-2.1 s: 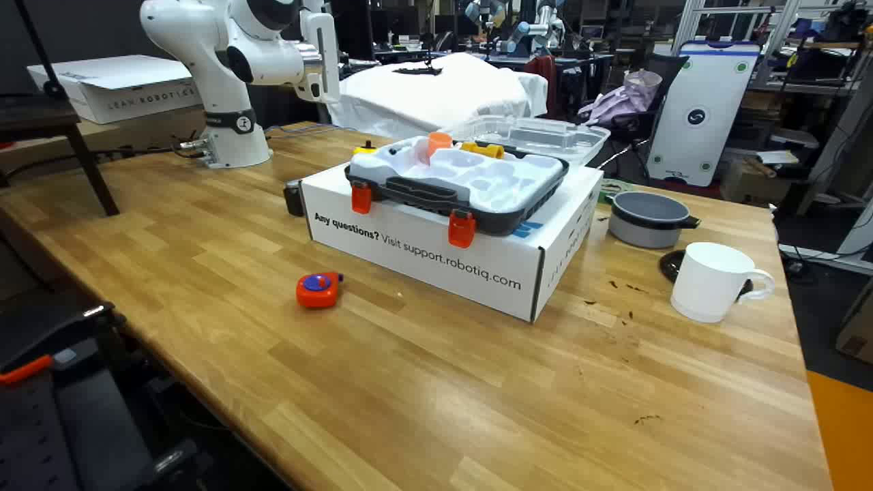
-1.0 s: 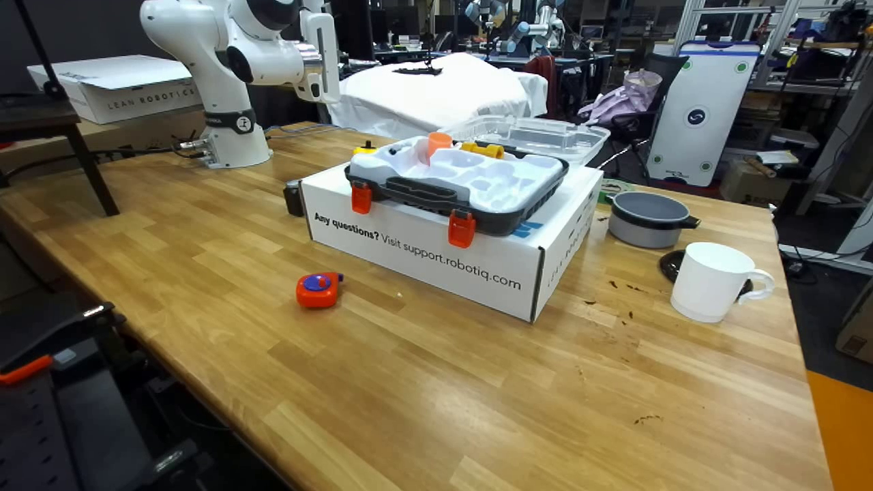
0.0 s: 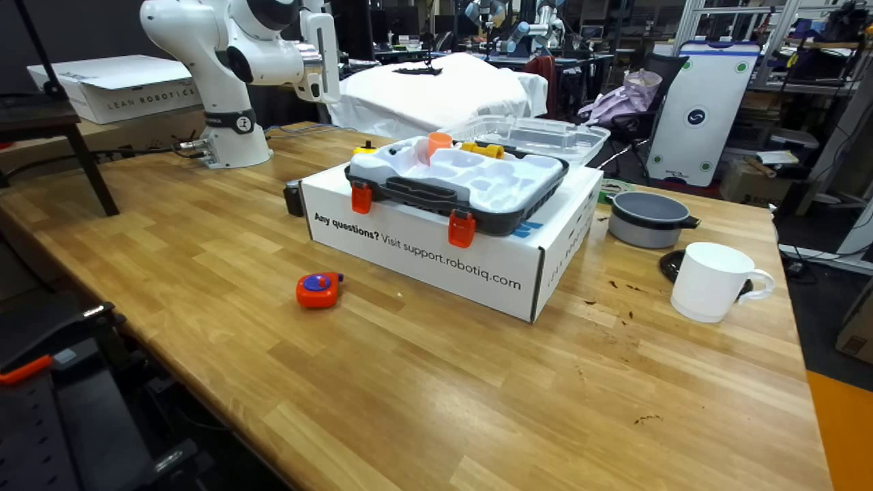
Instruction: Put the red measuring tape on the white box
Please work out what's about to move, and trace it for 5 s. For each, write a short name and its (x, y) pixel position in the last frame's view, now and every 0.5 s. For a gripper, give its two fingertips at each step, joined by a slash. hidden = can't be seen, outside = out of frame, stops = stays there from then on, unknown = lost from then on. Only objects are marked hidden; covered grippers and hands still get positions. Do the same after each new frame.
gripper: outside outside outside (235, 4)/outside (248, 79)/(210, 62) (248, 83)/(211, 66) (248, 113)/(212, 93) (278, 219)/(247, 188) (285, 232)/(255, 200) (288, 233)/(258, 202) (315, 267)/(284, 237)

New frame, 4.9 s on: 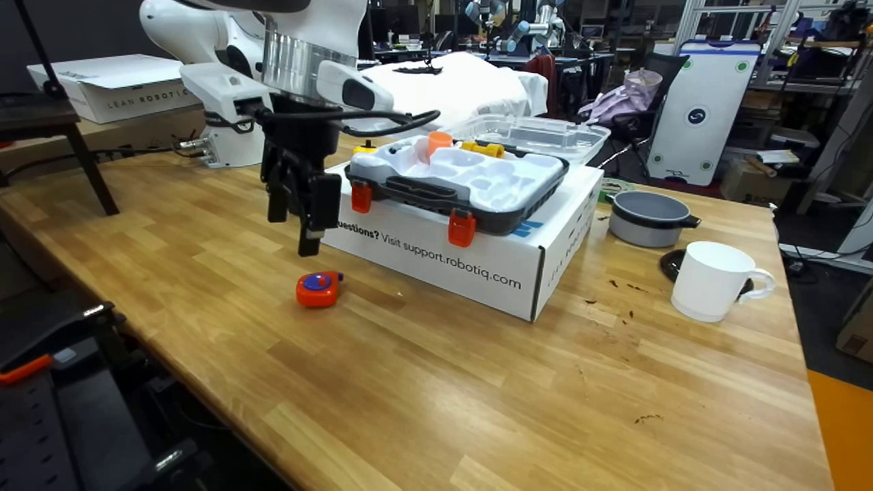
red measuring tape: (319, 289) (319, 289) (319, 289) (319, 289) (319, 289) (310, 288) (288, 283) (271, 265) (276, 195) (268, 150) (251, 140)
gripper: (308, 256)/(277, 226) (322, 286)/(290, 256) (321, 286)/(290, 256) (331, 291)/(299, 263) (326, 303)/(295, 275) (322, 307)/(301, 286) (324, 302)/(303, 283) (263, 290)/(240, 272) (291, 198)/(259, 195) (284, 150)/(248, 155) (271, 142)/(230, 147)

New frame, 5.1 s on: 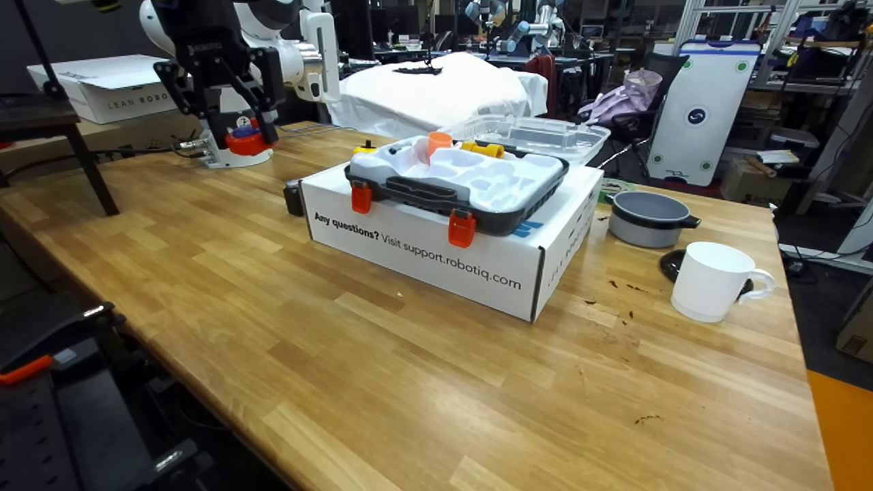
red measuring tape: (248, 139) (249, 139) (265, 143) (275, 147) (298, 140) (320, 142) (333, 155) (332, 158) (329, 170) stops
gripper: (271, 142)/(229, 147) (270, 143)/(229, 148) (287, 147)/(243, 152) (302, 152)/(259, 157) (315, 145)/(273, 152) (345, 150)/(308, 156) (355, 159)/(319, 165) (354, 159)/(318, 165) (350, 175)/(314, 180) (356, 168)/(302, 174) (336, 148)/(277, 153)

